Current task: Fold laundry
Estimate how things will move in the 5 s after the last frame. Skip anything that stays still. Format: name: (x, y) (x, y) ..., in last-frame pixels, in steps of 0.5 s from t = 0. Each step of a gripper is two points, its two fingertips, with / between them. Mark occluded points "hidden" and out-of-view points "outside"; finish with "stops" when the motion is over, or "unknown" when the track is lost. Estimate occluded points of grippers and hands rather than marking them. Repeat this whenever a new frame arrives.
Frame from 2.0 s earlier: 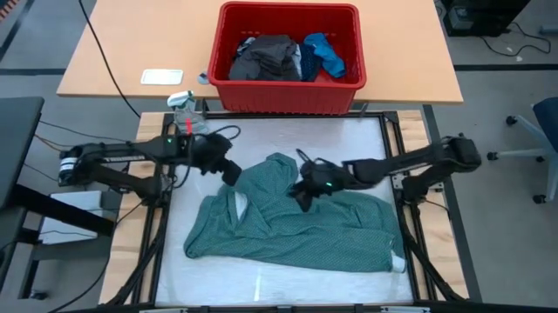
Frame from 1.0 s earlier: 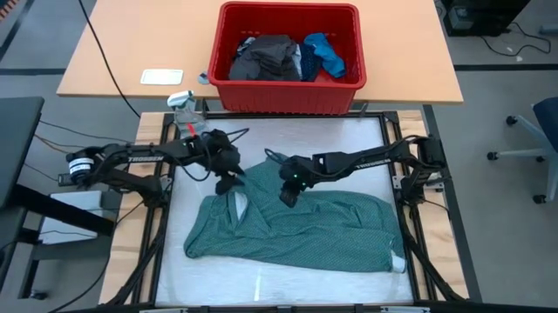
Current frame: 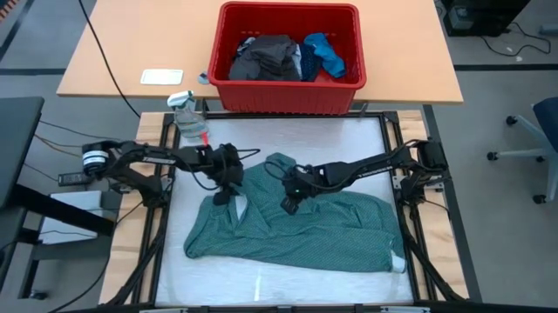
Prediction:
robot's left gripper: (242, 187)/(240, 196) (241, 186)/(242, 187) (253, 180)/(253, 181) (255, 180)/(255, 180) (247, 167)/(248, 167) (239, 169)/(239, 169) (239, 171)/(239, 172) (230, 179)/(230, 179) (228, 224)/(228, 224) (228, 247)/(228, 247) (227, 243)/(233, 247)
robot's right gripper: (286, 194)/(288, 191) (284, 182)/(287, 179) (265, 186)/(268, 182) (266, 193)/(271, 186) (249, 218)/(250, 207) (233, 220)/(235, 211) (240, 216)/(241, 212) (250, 211)/(250, 211) (271, 256)/(271, 256) (281, 263)/(280, 259) (289, 268)/(287, 263)

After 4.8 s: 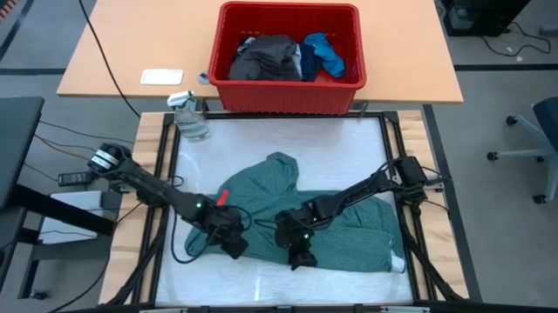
robot's left gripper: (229, 245)/(233, 248) (224, 244)/(231, 250) (221, 233)/(231, 242) (227, 226)/(235, 235) (227, 226)/(235, 234) (237, 222)/(240, 225) (239, 221)/(239, 221) (229, 216)/(229, 217) (228, 215)/(230, 216) (229, 215)/(231, 216) (223, 215)/(224, 215)
robot's right gripper: (293, 272)/(291, 268) (289, 263)/(288, 258) (295, 260)/(297, 255) (282, 248)/(287, 245) (280, 244)/(285, 242) (282, 239)/(283, 239) (285, 231)/(285, 231) (285, 224)/(287, 223) (281, 236)/(282, 224) (281, 228)/(281, 228) (288, 215)/(288, 212)

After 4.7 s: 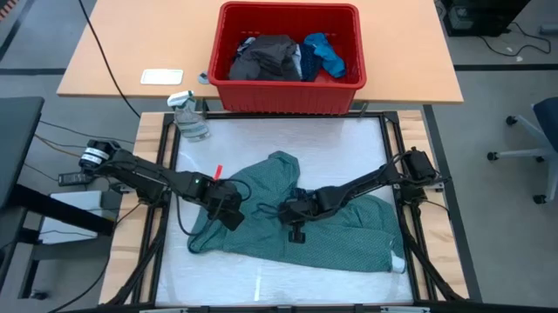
green patterned shirt: (295, 221) (295, 221) (295, 221) (296, 224) (299, 229) (304, 224) (297, 204) (286, 189) (283, 187) (282, 187) (282, 192)
robot's left gripper: (227, 215)/(229, 216) (220, 214)/(222, 215) (240, 213)/(240, 213) (249, 243)/(250, 243) (240, 239)/(241, 239) (247, 217)/(247, 217) (245, 182)/(245, 182) (236, 151)/(236, 151) (258, 193)/(262, 199) (283, 268)/(286, 276) (282, 266)/(286, 274)
robot's right gripper: (285, 220)/(286, 219) (294, 224)/(295, 217) (307, 210)/(313, 200) (339, 239)/(341, 229) (348, 281)/(347, 273) (324, 253)/(322, 246) (327, 198)/(330, 194) (322, 200)/(326, 197) (331, 234)/(333, 229) (330, 249)/(331, 244) (332, 252)/(333, 247)

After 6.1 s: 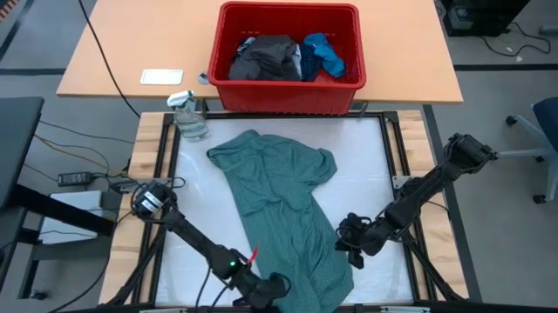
green patterned shirt: (284, 211) (295, 222) (300, 226) (303, 221) (306, 216) (311, 213) (315, 211) (310, 210) (297, 207) (287, 206) (287, 207)
robot's left gripper: outside (255, 279)/(258, 283) (268, 211)/(270, 214) (257, 185)/(258, 187) (267, 142)/(268, 144) (288, 184)/(289, 186) (295, 227)/(296, 227) (275, 222)/(275, 222) (250, 178)/(250, 179) (262, 227)/(263, 228) (262, 288)/(267, 297)
robot's right gripper: (335, 249)/(335, 245) (354, 285)/(354, 284) (324, 199)/(325, 198) (338, 176)/(338, 176) (345, 159)/(345, 159) (348, 181)/(348, 181) (346, 175)/(346, 174) (337, 185)/(338, 185) (344, 174)/(344, 174) (344, 219)/(344, 219) (349, 221)/(347, 217)

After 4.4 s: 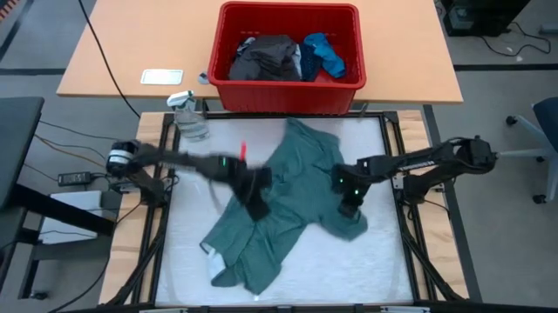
green patterned shirt: (287, 205) (287, 207) (285, 208) (282, 213) (279, 216) stops
robot's left gripper: (260, 209)/(260, 210) (263, 283)/(268, 292) (251, 288)/(255, 293) (241, 303)/(241, 303) (233, 298)/(233, 298) (209, 266)/(209, 266) (221, 258)/(222, 258) (234, 243)/(241, 249) (290, 193)/(296, 201) (303, 184)/(306, 194) (306, 183)/(306, 193)
robot's right gripper: (343, 217)/(343, 217) (345, 214)/(344, 212) (357, 238)/(348, 226) (354, 240)/(351, 235) (352, 226)/(352, 226) (322, 181)/(322, 181) (308, 161)/(308, 161) (308, 155)/(308, 155) stops

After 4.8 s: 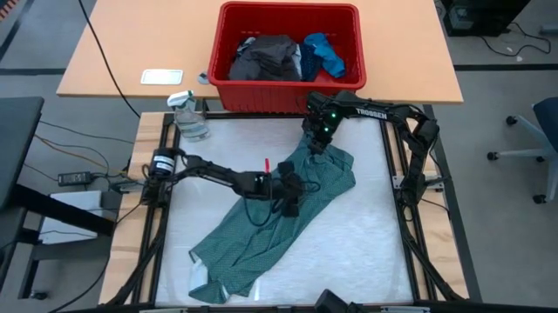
robot's left gripper: (303, 182)/(304, 192) (311, 185)/(312, 195) (306, 188)/(308, 194) (304, 177)/(304, 178) (305, 185)/(307, 191) (300, 179)/(301, 182) (306, 177)/(307, 177) (307, 186)/(307, 187) (311, 182)/(315, 193) (311, 178)/(313, 188) (314, 184)/(314, 184)

